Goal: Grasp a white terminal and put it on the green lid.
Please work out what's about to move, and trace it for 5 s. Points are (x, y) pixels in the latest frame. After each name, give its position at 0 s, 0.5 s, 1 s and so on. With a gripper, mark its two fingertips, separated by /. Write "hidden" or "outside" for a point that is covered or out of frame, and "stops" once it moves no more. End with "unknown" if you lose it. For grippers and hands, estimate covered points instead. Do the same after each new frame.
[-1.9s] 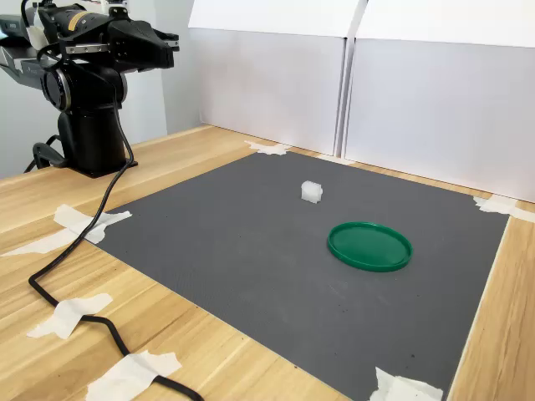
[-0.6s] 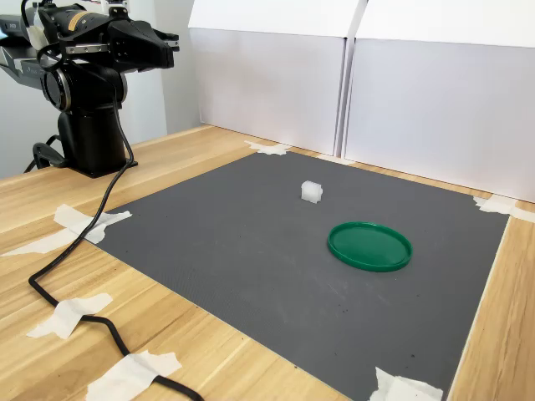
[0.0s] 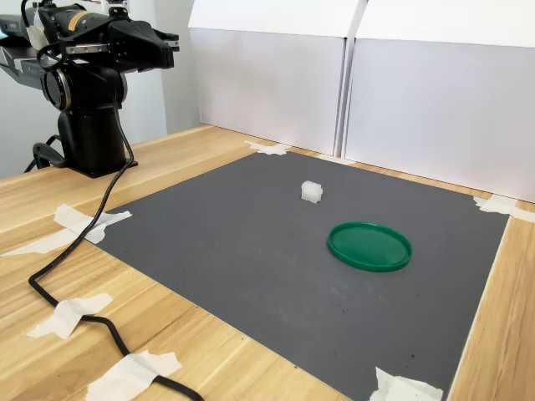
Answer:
gripper: (170, 62)/(170, 62) (180, 57)/(180, 57) (185, 72)/(185, 72) (199, 111)/(195, 112) (238, 103)/(212, 117) (265, 98)/(238, 112) (293, 114)/(280, 128) (314, 154)/(301, 172) (322, 171)/(311, 190) (317, 178)/(305, 199) (316, 185)/(304, 204)

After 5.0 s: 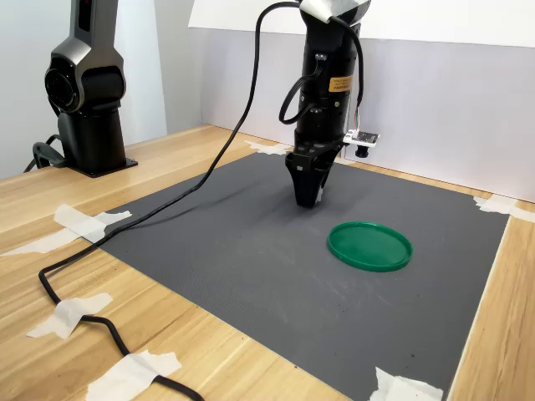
white plastic terminal: (312, 192) (312, 192) (313, 191) (330, 206) (348, 221) (361, 232) stops
gripper: (316, 185)/(304, 204) (315, 192)/(312, 197) (316, 191)/(314, 195) (345, 169)/(343, 172) (352, 204)/(350, 209) (365, 233)/(363, 238) (366, 231)/(362, 247) (393, 182)/(389, 203) (332, 102)/(332, 102) (226, 56)/(226, 56) (180, 100)/(180, 100)

